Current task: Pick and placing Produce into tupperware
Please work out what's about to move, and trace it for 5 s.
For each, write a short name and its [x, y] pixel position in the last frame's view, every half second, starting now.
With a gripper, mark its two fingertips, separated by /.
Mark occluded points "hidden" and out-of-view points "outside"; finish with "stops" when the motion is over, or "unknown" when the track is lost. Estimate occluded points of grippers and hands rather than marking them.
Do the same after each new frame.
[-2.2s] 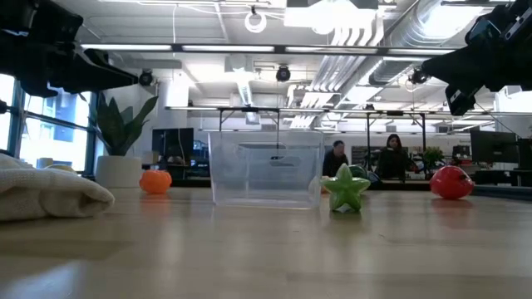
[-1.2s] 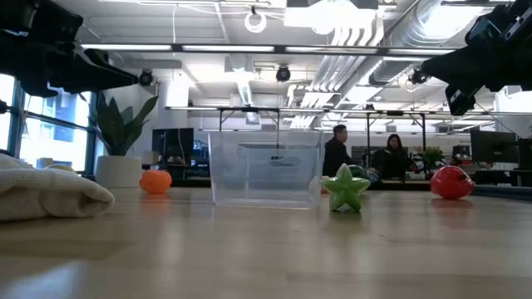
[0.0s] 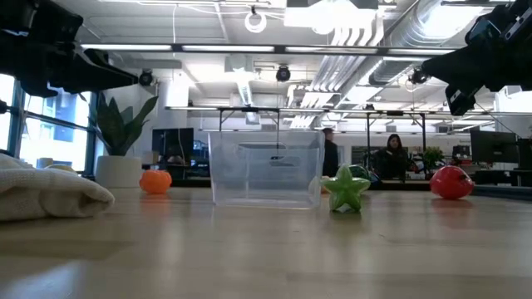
robot's left gripper: [138, 80]/[133, 82] [138, 80]/[133, 82] [138, 80]/[133, 82] [141, 41]/[138, 35] [130, 1]/outside [131, 3]/outside [134, 12]/[132, 3] [135, 14]/[133, 5] [135, 14]/[133, 6] [135, 13]/[133, 5] [137, 18]/[134, 9]
robot's right gripper: [424, 68]/[423, 69] [424, 68]/[423, 69] [424, 68]/[423, 69] [423, 54]/[423, 55] [428, 18]/[427, 20] outside outside outside outside outside outside/[384, 2]

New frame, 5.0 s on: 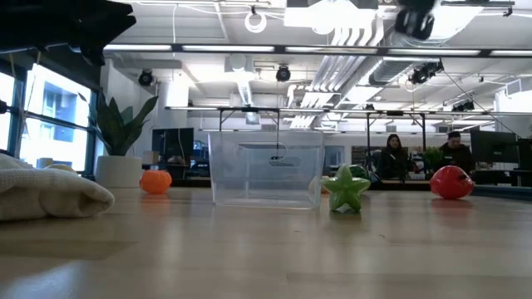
robot's right gripper: outside/[384, 2] [377, 69]/[381, 74] [439, 89]/[446, 90] [439, 115]/[448, 117] [444, 155]/[462, 157] [437, 159]/[461, 163] [436, 168]/[469, 172] [432, 185]/[466, 193] [436, 195]/[470, 201] stops

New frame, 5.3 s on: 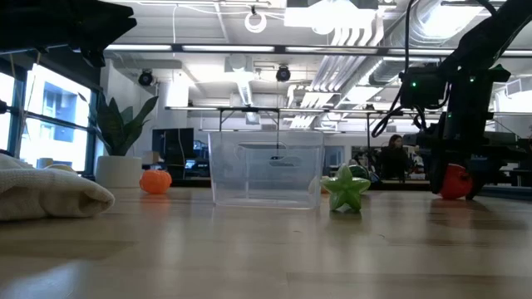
red pomegranate: [452, 182] [447, 181] [428, 167] [379, 98] [320, 29] [285, 74] [275, 144] [271, 168] stops
robot's left gripper: [137, 20]/[134, 11] [137, 20]/[134, 11] [137, 20]/[134, 11] [137, 20]/[134, 11] [137, 20]/[134, 11] [137, 20]/[134, 12] [137, 20]/[134, 12] [138, 22]/[135, 14] [141, 40]/[138, 33] [142, 56]/[139, 50] [142, 60]/[139, 55]
robot's right gripper: [434, 196]/[464, 201] [431, 196]/[461, 200] [417, 185]/[443, 190] [356, 110]/[373, 122] [310, 2]/[318, 23] [282, 85]/[288, 97] [272, 162]/[277, 167] [269, 190]/[273, 189] [269, 191]/[271, 187] [267, 190]/[271, 185] [265, 189]/[270, 187]

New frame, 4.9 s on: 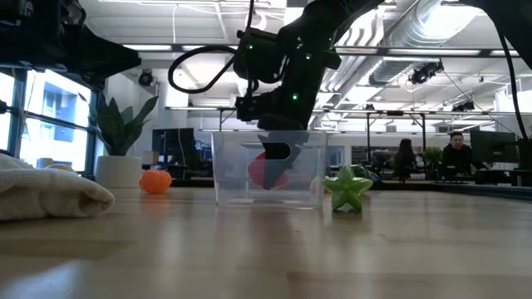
robot's left gripper: [142, 60]/[139, 55] [142, 60]/[139, 55] [142, 60]/[139, 55] [142, 60]/[139, 55] [142, 60]/[139, 55] [142, 61]/[139, 56] [142, 62]/[139, 57] outside [102, 9]/[97, 6] [117, 23]/[108, 23] outside
robot's right gripper: [266, 190]/[271, 186] [261, 188]/[267, 186] [260, 188]/[267, 186] [258, 162]/[266, 164] [298, 86]/[300, 98] [393, 19]/[395, 51] [470, 16]/[466, 62] [471, 23]/[463, 67] [459, 29]/[453, 69] [508, 8]/[488, 61] outside/[511, 30]

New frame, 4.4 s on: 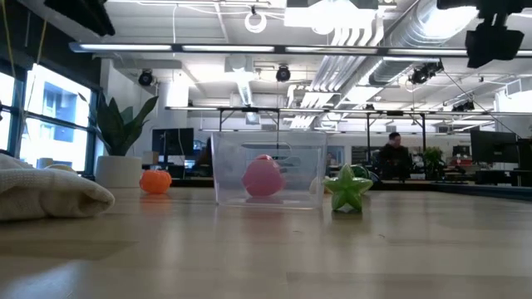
robot's left gripper: [114, 32]/[106, 33] outside stops
robot's right gripper: [489, 17]/[477, 65] outside/[509, 32] outside outside outside outside outside outside outside outside outside

